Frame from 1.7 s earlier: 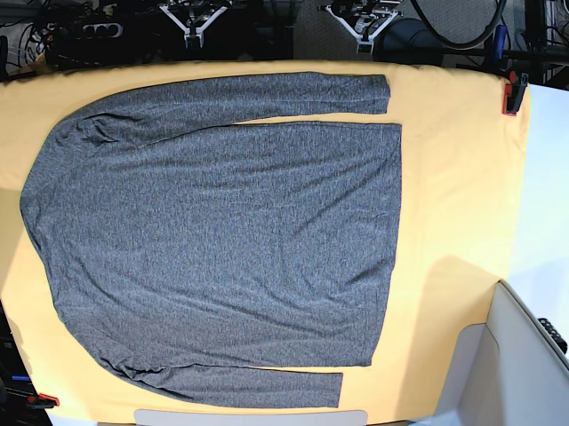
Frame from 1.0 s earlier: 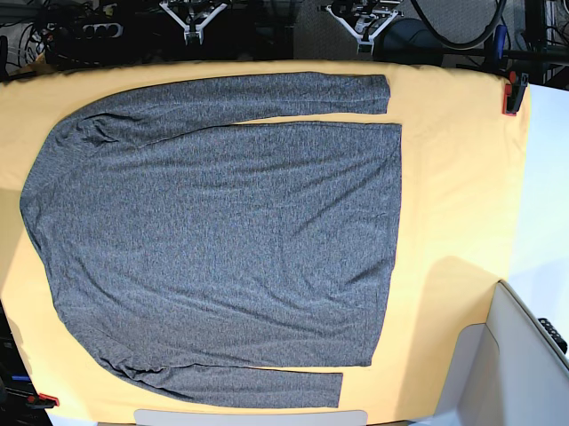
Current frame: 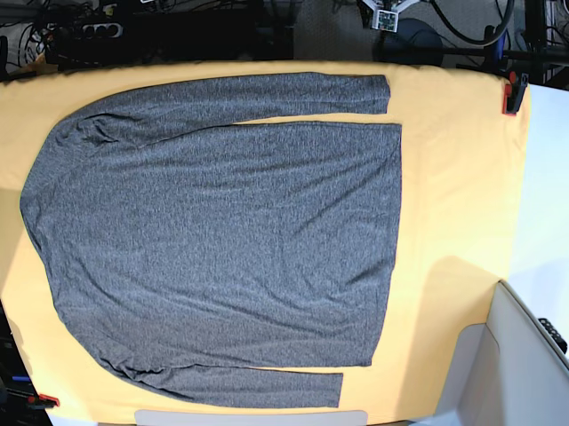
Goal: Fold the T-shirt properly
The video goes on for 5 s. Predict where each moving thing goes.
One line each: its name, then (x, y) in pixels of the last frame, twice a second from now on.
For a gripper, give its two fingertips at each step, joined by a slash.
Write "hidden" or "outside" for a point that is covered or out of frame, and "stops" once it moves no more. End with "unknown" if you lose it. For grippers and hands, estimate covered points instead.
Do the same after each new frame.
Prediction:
robot's left gripper: (370, 22)/(369, 22) (344, 45)/(330, 36) (412, 99)/(394, 86) (432, 122)/(413, 108) (392, 97)/(374, 87) (379, 103)/(361, 95) (402, 107)/(384, 100) (387, 89)/(369, 81) (373, 91)/(360, 86) (368, 88)/(367, 88) (368, 88)/(367, 88)
robot's right gripper: (154, 7)/(153, 7) (88, 76)/(86, 76) (100, 106)/(87, 101) (106, 117)/(96, 109) (80, 121)/(71, 112) (69, 121)/(60, 112) (69, 121)/(59, 112) (70, 120)/(60, 111) (70, 119)/(60, 110) (79, 122)/(73, 111) (91, 129)/(86, 118)

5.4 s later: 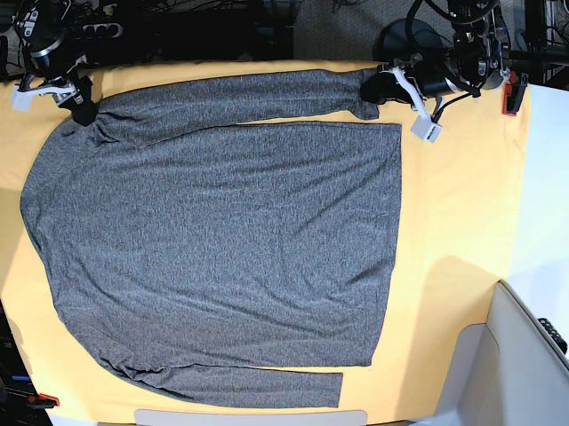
grey long-sleeved T-shirt: (222, 238) (222, 238) (222, 238) (222, 239) (223, 244) (224, 256) stops
robot's left gripper: (368, 88)/(367, 88) (368, 88)/(367, 88) (369, 90)/(368, 90) (380, 105)/(379, 105) (384, 138)/(383, 137) (376, 158)/(376, 158) (384, 168)/(383, 168) (408, 162)/(396, 158) (415, 158)/(402, 153) (422, 155)/(409, 149) (421, 146)/(408, 140)
robot's right gripper: (96, 117)/(90, 107) (109, 126)/(97, 118) (108, 124)/(103, 122) (116, 112)/(115, 111) (116, 136)/(115, 136) (104, 178)/(103, 177) (103, 195)/(102, 194) (110, 198)/(99, 182) (72, 199)/(68, 181) (64, 165)/(63, 146) (78, 181)/(77, 161)

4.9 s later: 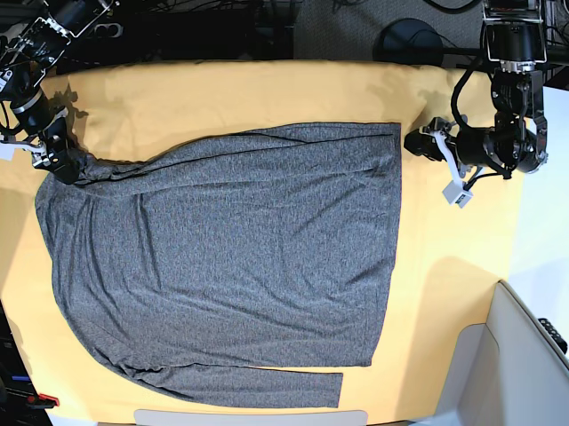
grey long-sleeved T-shirt: (225, 259) (225, 259) (225, 259) (225, 259) (225, 259) (224, 259) (224, 259) (225, 257) (224, 251) (224, 265) (225, 279)
robot's left gripper: (421, 146)/(408, 140) (416, 144)/(403, 141) (396, 147)/(385, 145) (382, 144)/(370, 140) (364, 139)/(352, 134) (369, 146)/(356, 142) (364, 139)/(364, 138) (372, 131)/(371, 131) (387, 128)/(387, 128) (388, 136)/(387, 135) (393, 195)/(392, 195)
robot's right gripper: (78, 178)/(77, 159) (85, 168)/(85, 164) (86, 168)/(85, 164) (86, 167)/(86, 164) (87, 167)/(86, 163) (87, 167)/(86, 163) (92, 162)/(92, 161) (77, 148)/(77, 147) (68, 142)/(68, 141) (75, 153)/(75, 152) (88, 215)/(87, 214)

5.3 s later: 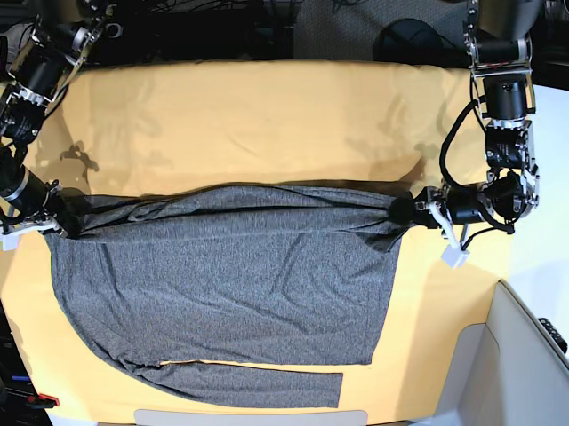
robot's left gripper: (393, 213)/(393, 213) (384, 213)/(383, 213) (391, 221)/(390, 221) (395, 210)/(385, 211) (414, 207)/(404, 207) (410, 192)/(400, 190) (412, 190)/(403, 192) (411, 189)/(402, 191) (408, 192)/(399, 194) (392, 205)/(383, 209) (381, 213)/(380, 213)
robot's right gripper: (83, 232)/(82, 231) (89, 227)/(88, 226) (82, 235)/(82, 234) (115, 234)/(96, 223) (83, 222)/(62, 205) (55, 197)/(52, 174) (47, 205)/(49, 181) (53, 229)/(56, 204) (51, 208)/(51, 207) (54, 208)/(54, 207) (61, 209)/(61, 208)

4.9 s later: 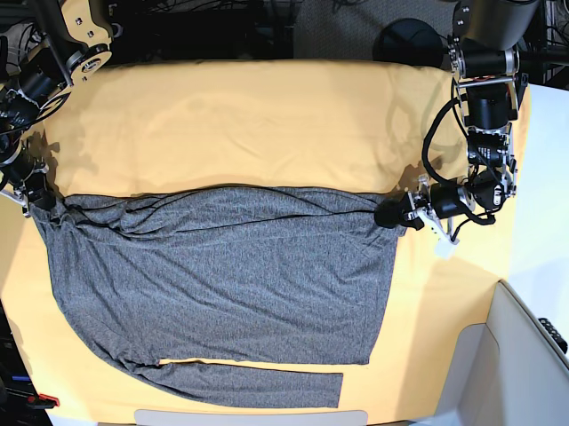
grey long-sleeved T-shirt: (222, 288) (224, 272) (227, 255) (229, 231) (229, 219) (230, 211) (231, 206) (230, 204) stops
robot's left gripper: (381, 213)/(378, 215) (402, 198)/(401, 198) (417, 169)/(416, 169) (428, 144)/(427, 144) (424, 122)/(423, 122) (420, 109)/(419, 109) (423, 104)/(422, 104) stops
robot's right gripper: (57, 209)/(57, 207) (53, 197)/(53, 196) (43, 171)/(43, 169) (37, 133)/(37, 132) (42, 125)/(41, 124) (50, 122)/(49, 121) (48, 117)/(47, 116) (48, 107)/(47, 106) (50, 101)/(49, 101) stops

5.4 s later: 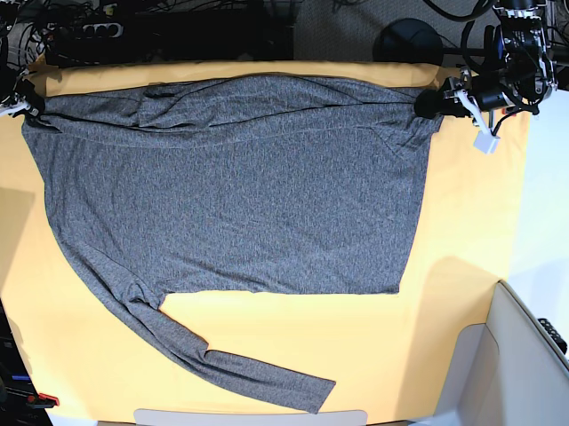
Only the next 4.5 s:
robot's left gripper: (425, 100)/(420, 100) (425, 100)/(420, 100) (446, 104)/(441, 105) (456, 107)/(450, 108) (466, 116)/(459, 116) (486, 209)/(478, 207) (458, 273)/(451, 274) (436, 268)/(427, 277) (427, 270)/(418, 281) (398, 275)/(386, 282)
robot's right gripper: (50, 98)/(50, 97) (57, 101)/(50, 94) (53, 99)/(46, 92) (36, 85)/(29, 78) (11, 71)/(2, 62) outside (47, 288)/(31, 282) (92, 323)/(78, 315) (107, 291)/(94, 283) (101, 273)/(87, 266)

